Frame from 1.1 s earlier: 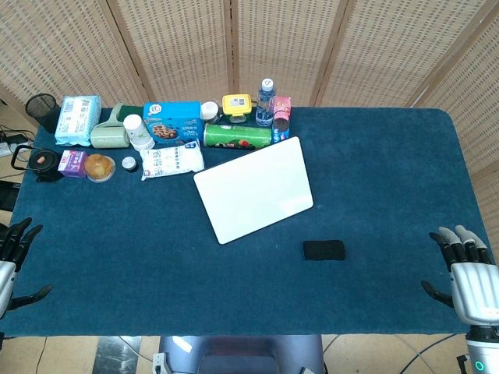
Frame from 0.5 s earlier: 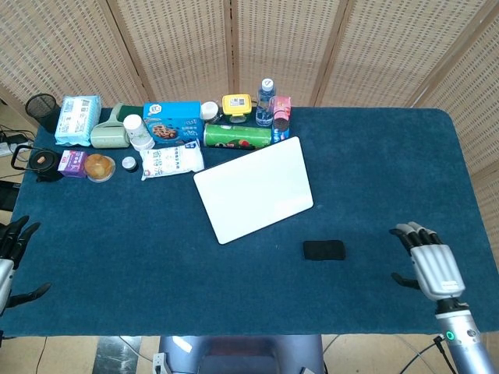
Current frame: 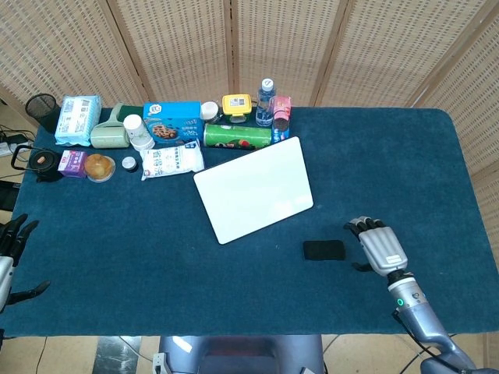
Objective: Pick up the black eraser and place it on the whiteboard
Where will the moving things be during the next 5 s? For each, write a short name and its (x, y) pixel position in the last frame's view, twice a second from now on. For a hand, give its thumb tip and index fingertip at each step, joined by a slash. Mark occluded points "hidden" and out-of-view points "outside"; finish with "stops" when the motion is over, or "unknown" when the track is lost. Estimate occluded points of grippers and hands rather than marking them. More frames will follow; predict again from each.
black eraser: (324, 250) (324, 250) (324, 251) (316, 236) (294, 201) (275, 178) (276, 175) (274, 178) (278, 182) (280, 188) (279, 189)
left robot hand: (50, 282)/(38, 221) (48, 282)/(37, 221) (46, 281)/(33, 220) (46, 280)/(33, 219) (47, 280)/(35, 220) (47, 280)/(34, 219) (45, 277)/(31, 217) stops
right robot hand: (352, 264)/(344, 227) (337, 270)/(327, 233) (327, 265)/(321, 233) (319, 249)/(315, 221) (295, 215)/(294, 188) (275, 191)/(277, 164) (275, 187)/(277, 161) (274, 191)/(274, 160) (277, 194)/(277, 145) (276, 200)/(277, 150) (284, 203)/(284, 152)

